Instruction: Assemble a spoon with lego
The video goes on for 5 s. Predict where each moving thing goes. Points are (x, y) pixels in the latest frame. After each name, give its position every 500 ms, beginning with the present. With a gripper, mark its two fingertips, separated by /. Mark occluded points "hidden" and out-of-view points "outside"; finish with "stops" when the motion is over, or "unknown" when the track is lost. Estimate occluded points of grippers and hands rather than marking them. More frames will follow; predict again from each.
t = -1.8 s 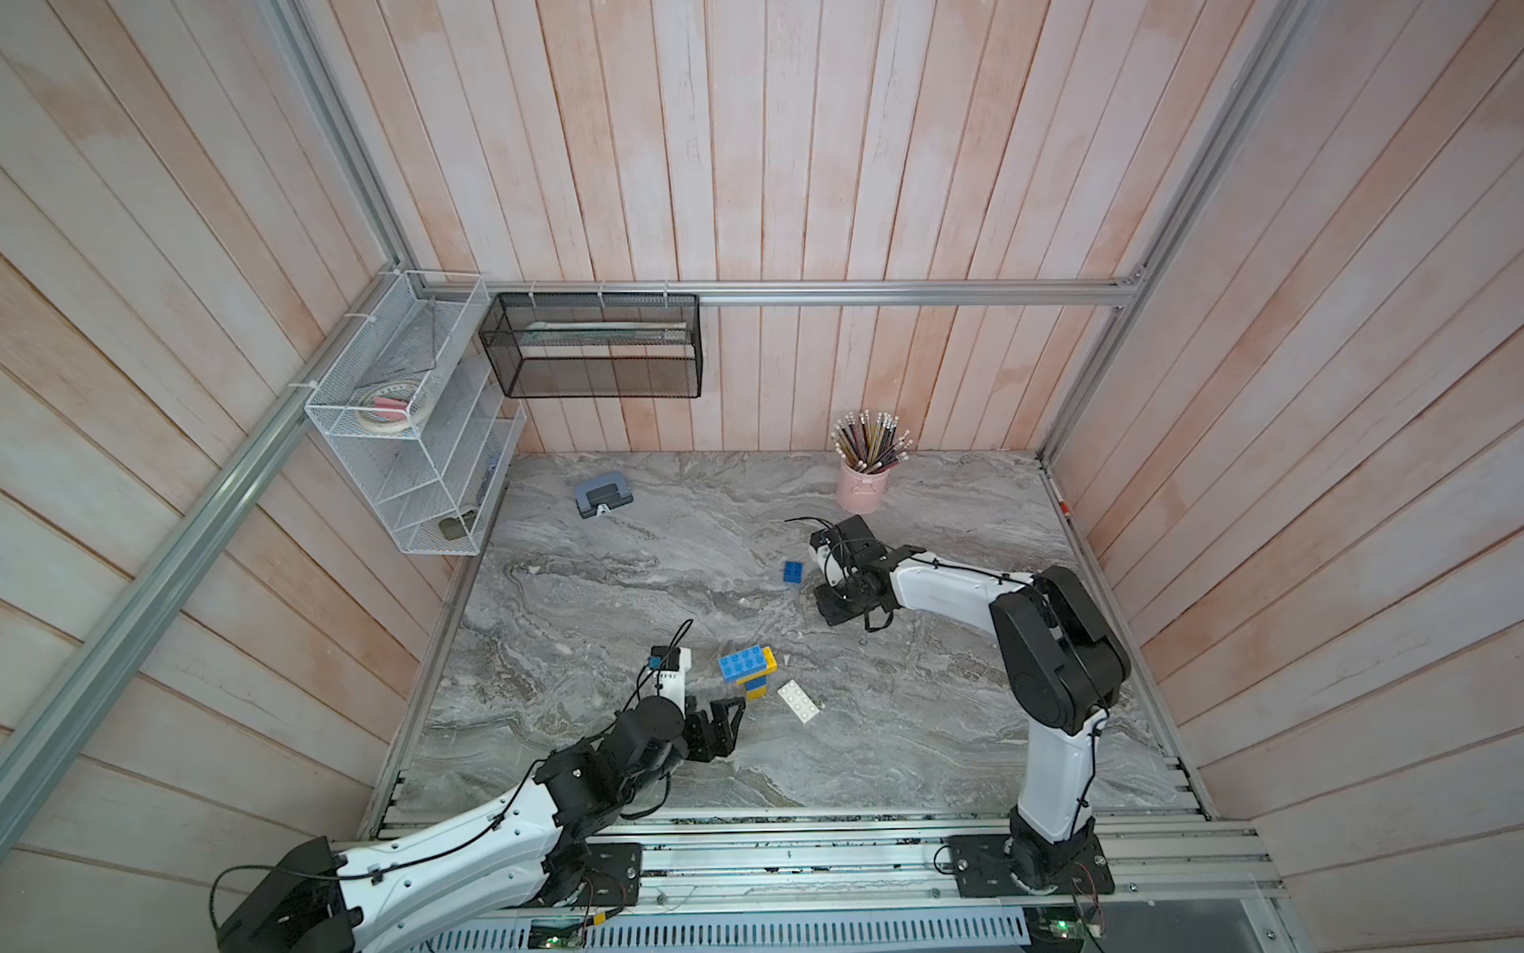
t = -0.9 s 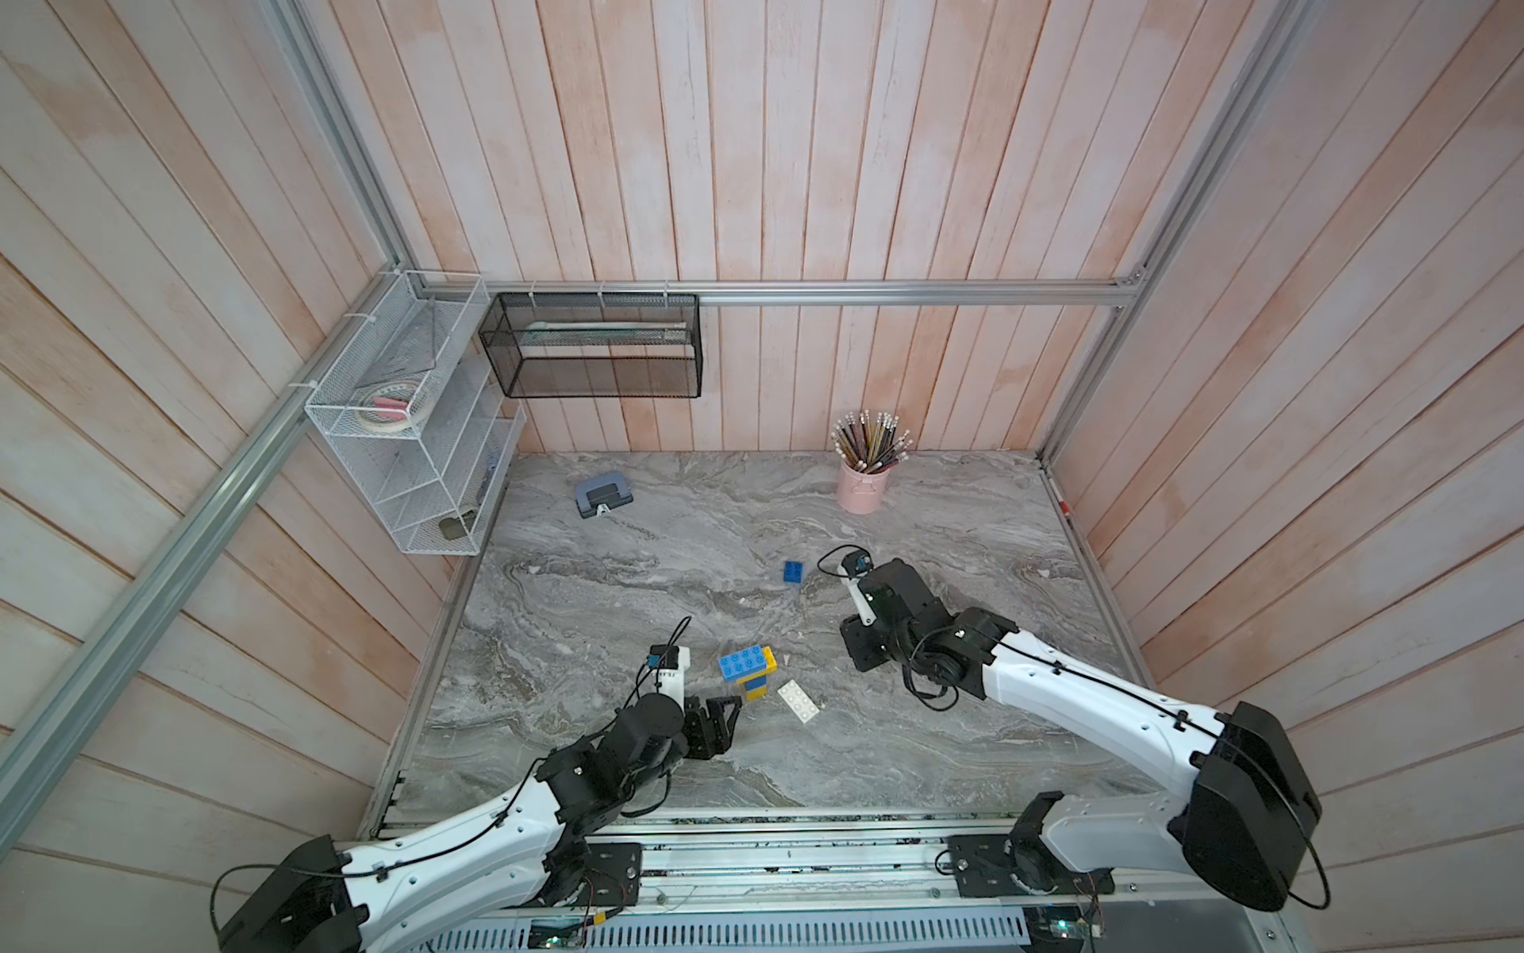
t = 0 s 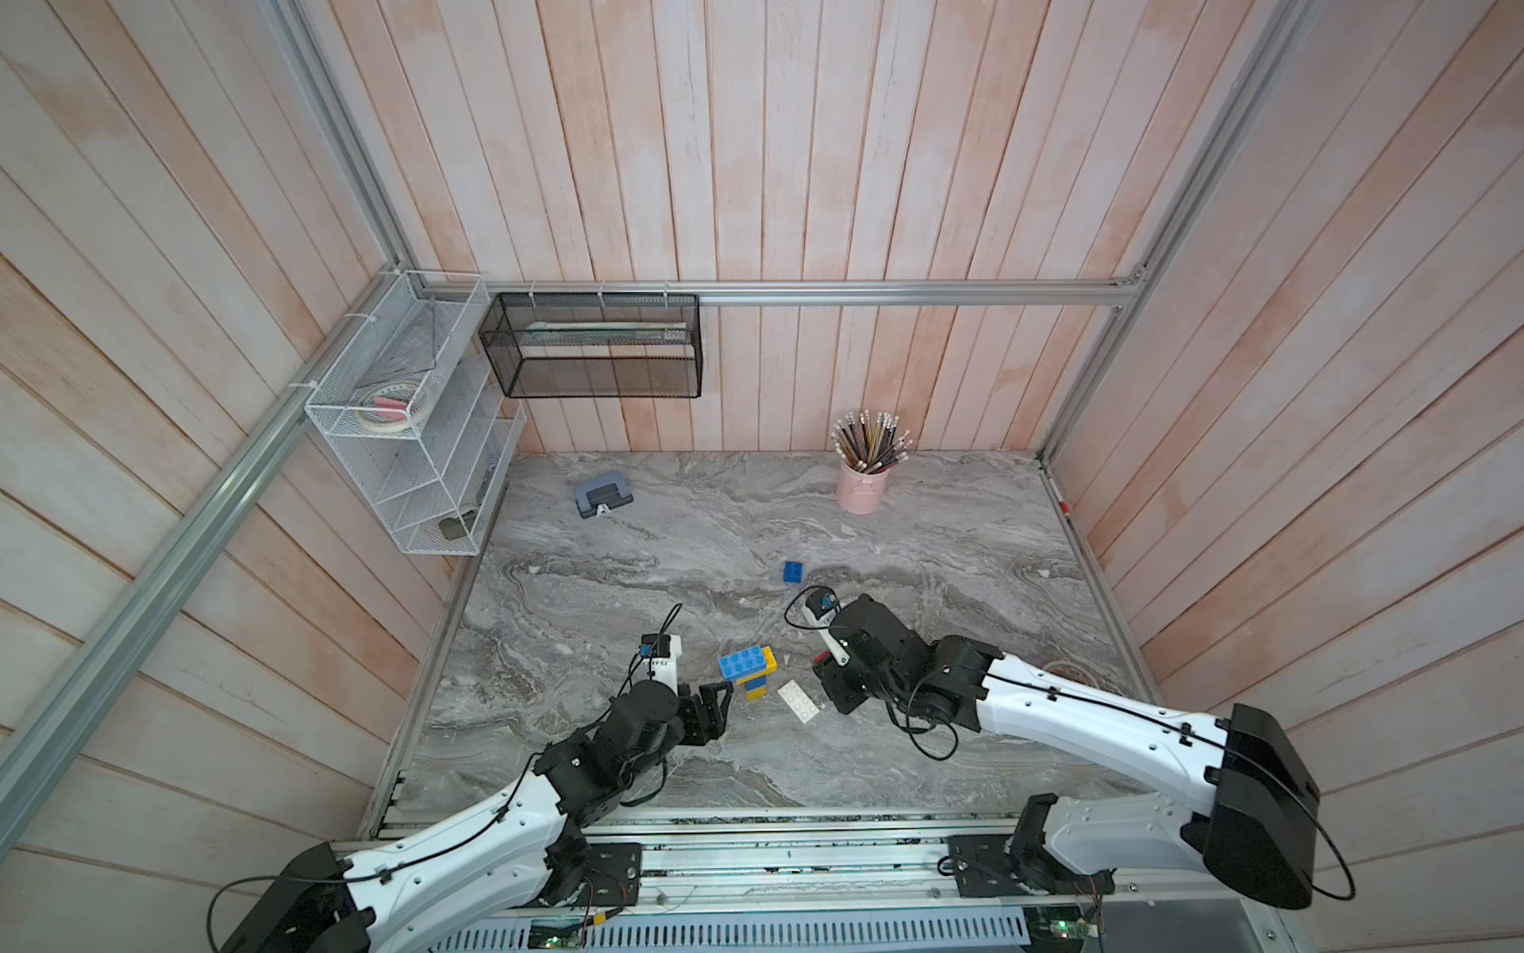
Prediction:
red lego brick: (822, 665) (814, 674) (800, 684) (782, 680) (773, 671) hidden hidden hidden hidden hidden hidden
robot's right gripper: (816, 668)/(833, 656) (809, 678)/(825, 664) (793, 691)/(806, 674) (773, 693)/(783, 674) (765, 678)/(775, 659) (768, 679)/(776, 659) (765, 675)/(774, 657) (761, 672)/(769, 653) stops

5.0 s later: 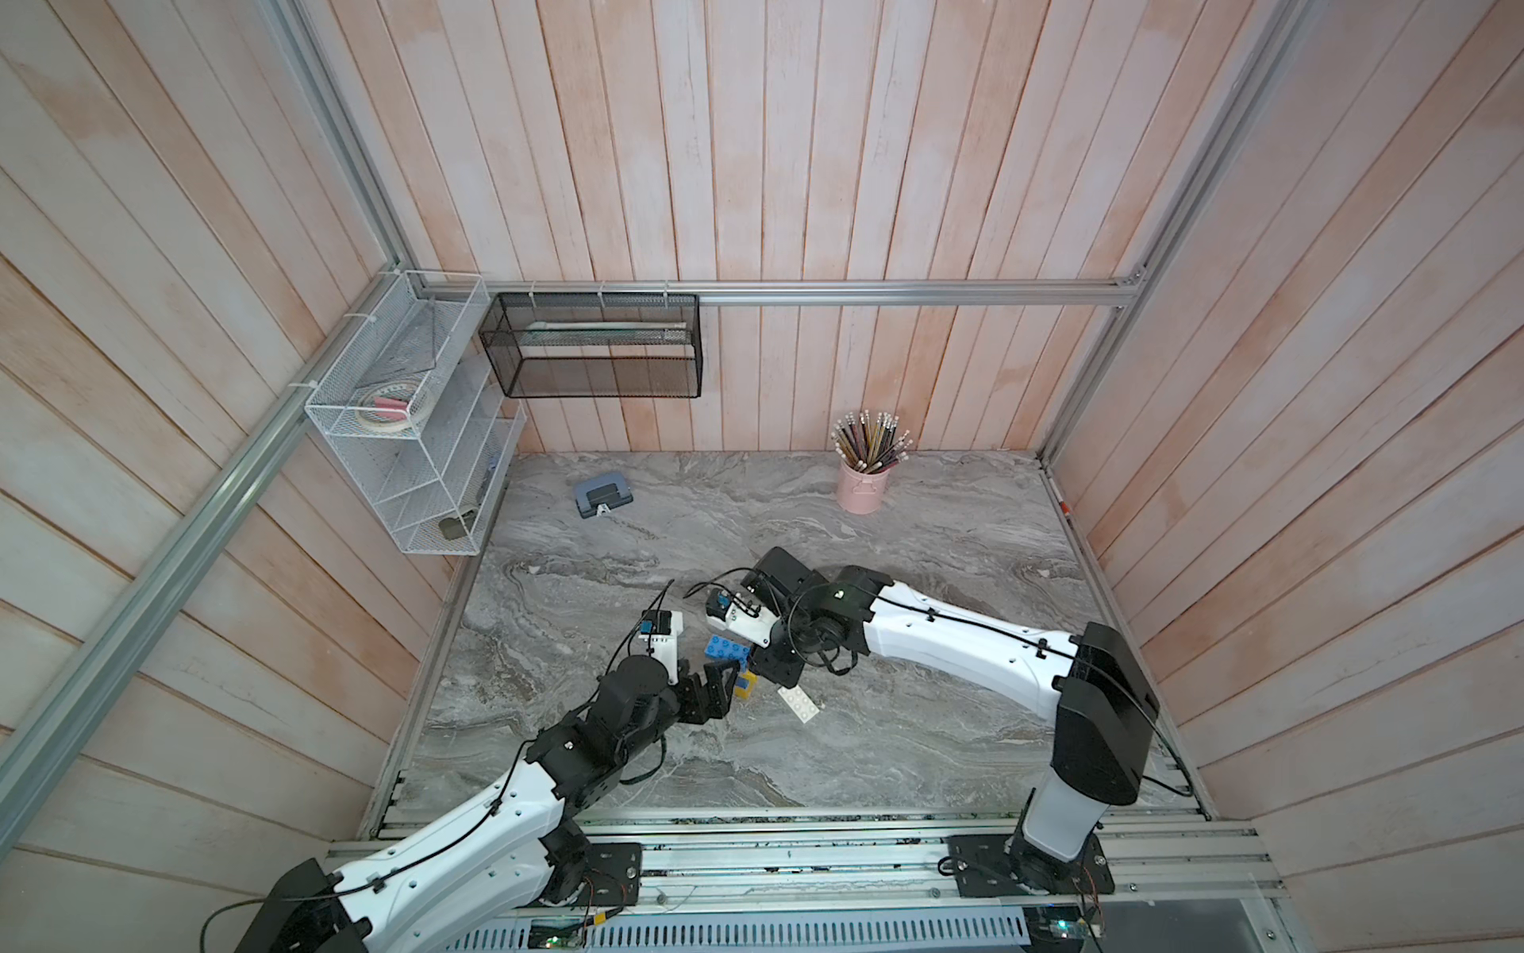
robot's left gripper: (690, 663)/(738, 665) (691, 663)/(738, 665) (691, 662)/(738, 664) (690, 663)/(737, 665) (689, 664)/(736, 667) (687, 666)/(734, 668) (685, 666)/(732, 669) (684, 666)/(731, 669) (678, 668)/(729, 671) (660, 664)/(712, 666) (657, 669)/(709, 671)
robot's right gripper: (753, 670)/(761, 651) (750, 673)/(759, 654) (747, 678)/(755, 659) (747, 673)/(755, 653) (747, 674)/(755, 655) (745, 673)/(753, 654) (744, 673)/(752, 654) (742, 674)/(752, 650) (737, 674)/(754, 639) (786, 615)/(818, 579) (796, 701)/(825, 672)

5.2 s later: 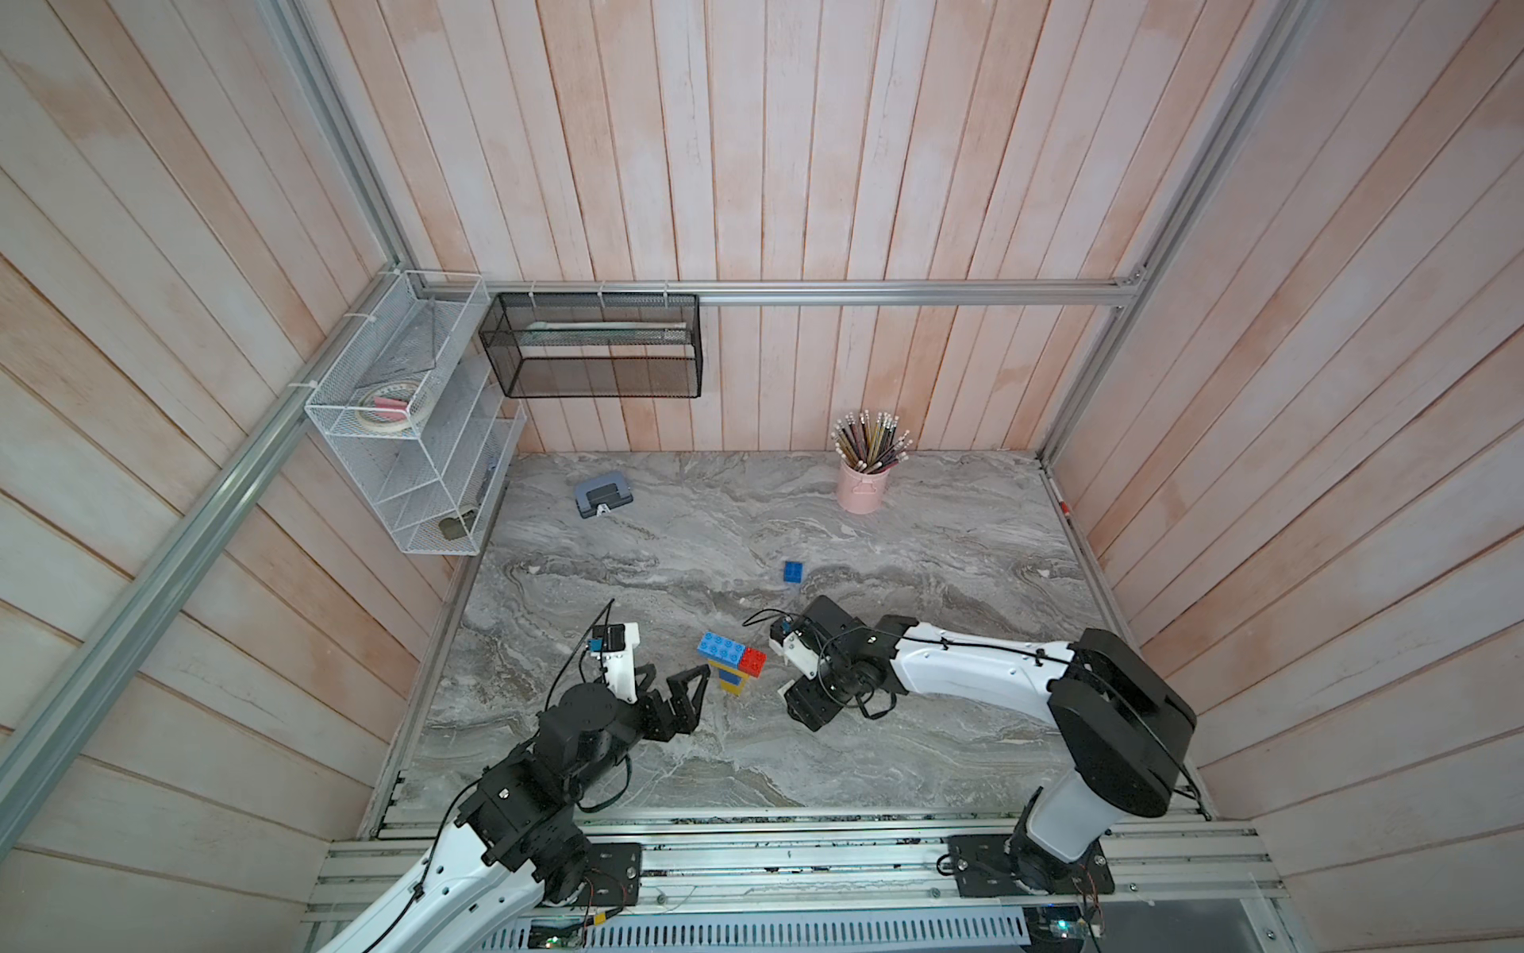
white lego brick: (798, 700) hidden hidden hidden (757, 619) (730, 640) stops
robot's right gripper: (791, 714)/(818, 687) (792, 703)/(810, 685) (795, 697)/(807, 685) (804, 643)/(818, 630) (737, 615)/(747, 597) (726, 652)/(734, 633) stops

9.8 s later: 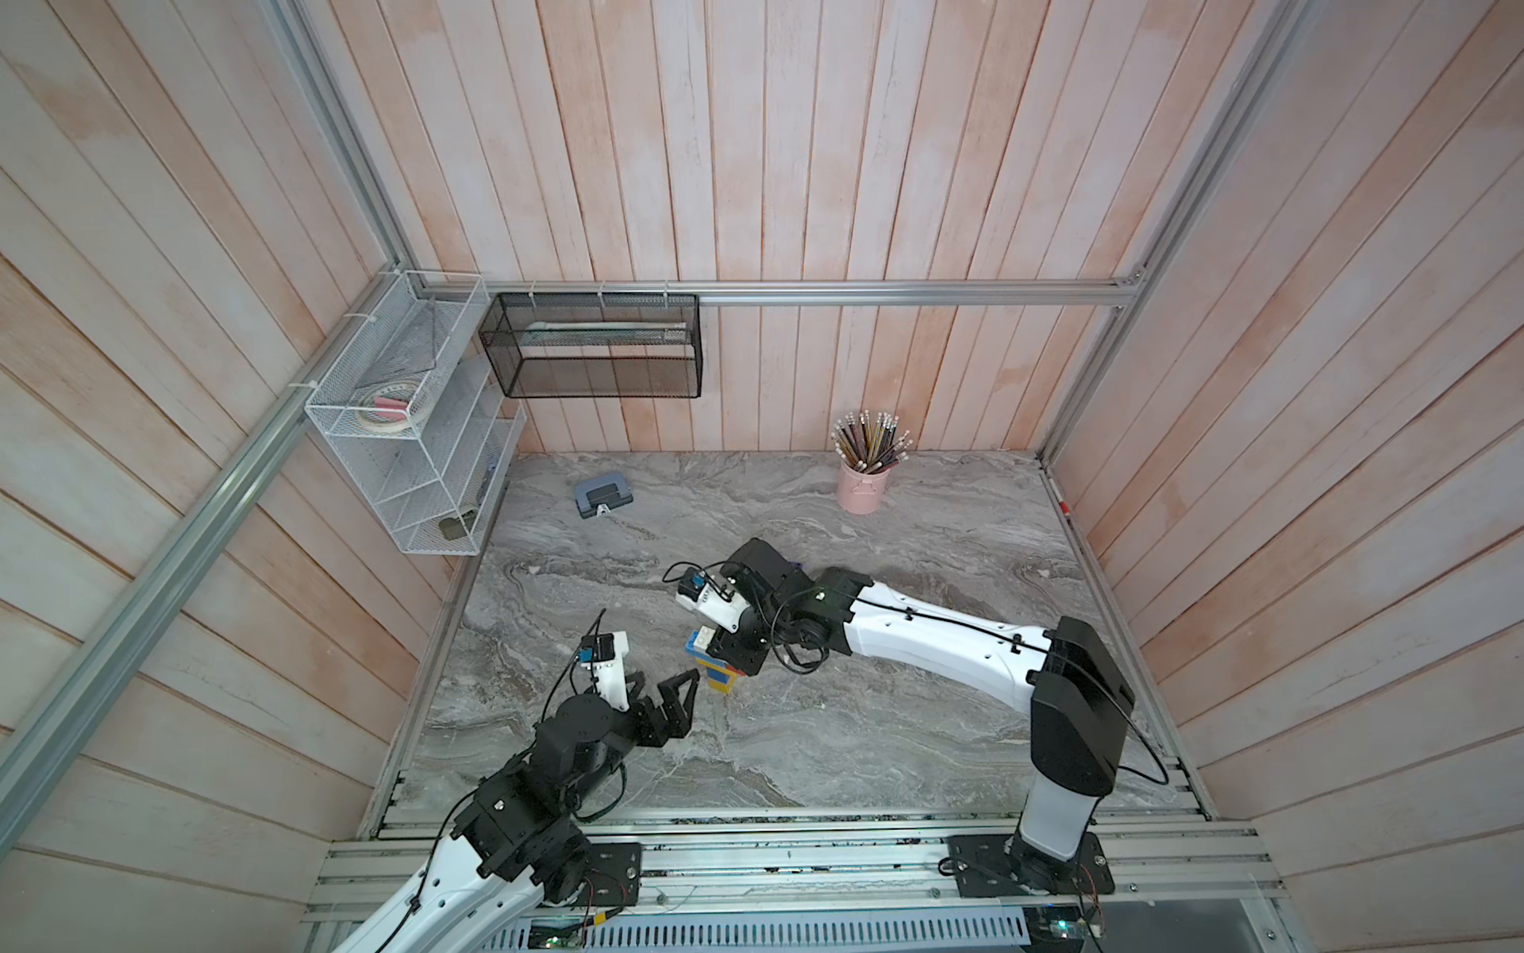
robot's right gripper: (712, 656)/(721, 639) (709, 656)/(719, 640) (708, 653)/(718, 636) (709, 651)/(719, 635) (711, 649)/(722, 633) (727, 671)/(743, 645) (730, 638)/(758, 600) (794, 558)/(833, 546) (783, 549)/(818, 547) (773, 559)/(804, 556) (776, 558)/(804, 557)

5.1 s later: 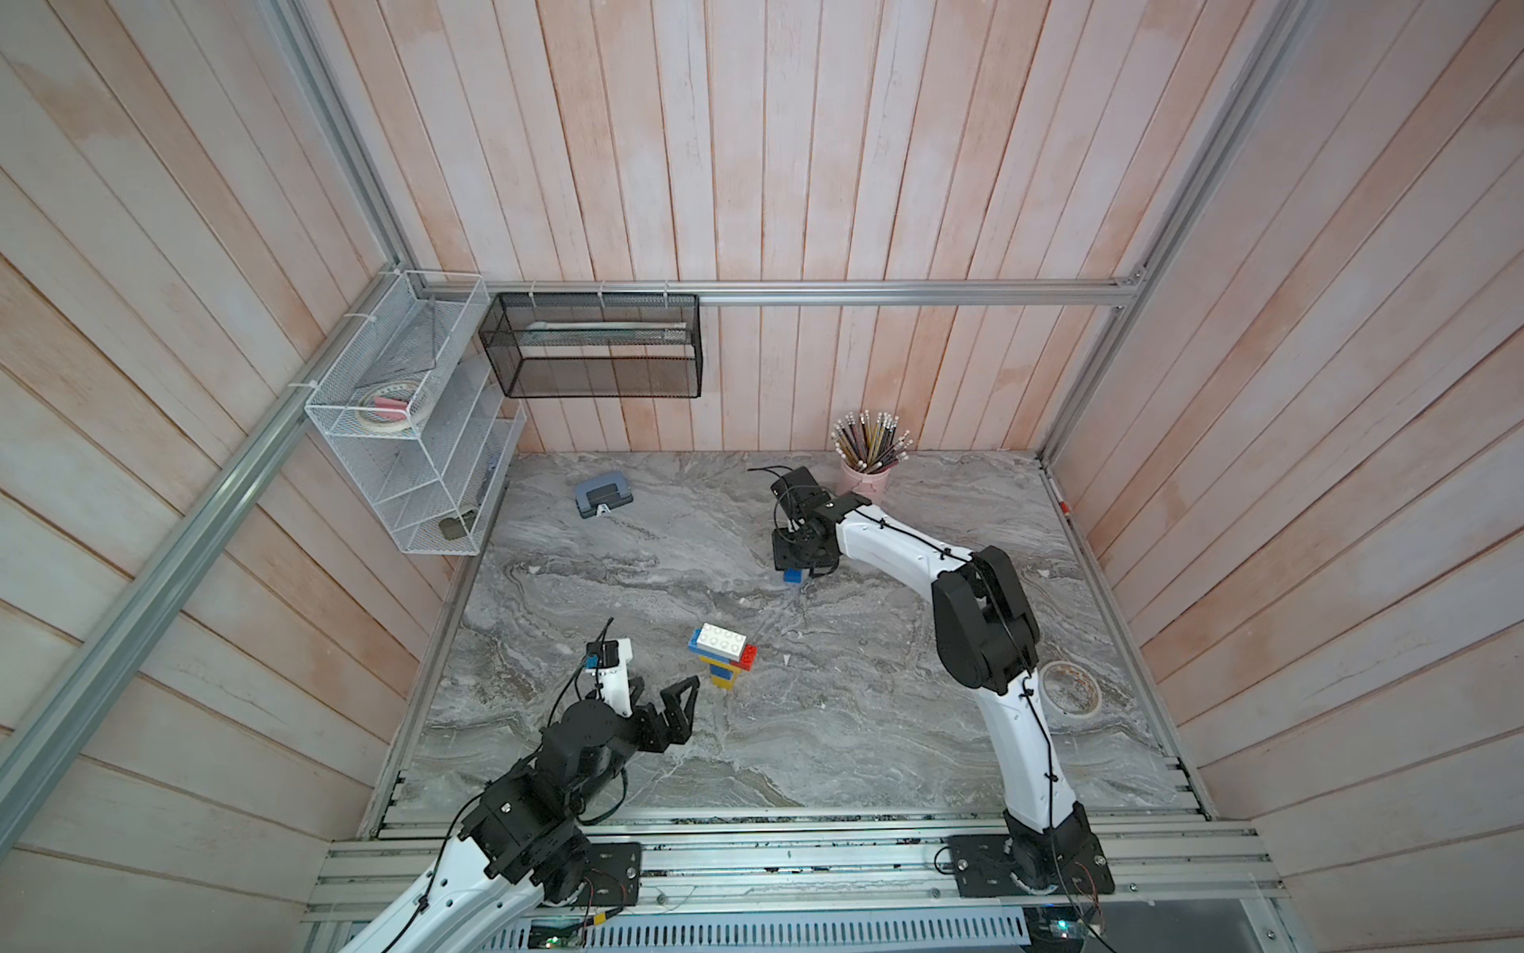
robot's right gripper: (776, 559)/(804, 557) (779, 567)/(805, 565) (783, 573)/(803, 571) (785, 574)/(802, 572) (784, 565)/(800, 558) (717, 625)/(728, 608) (712, 631)/(721, 614) (711, 642)/(719, 624) stops

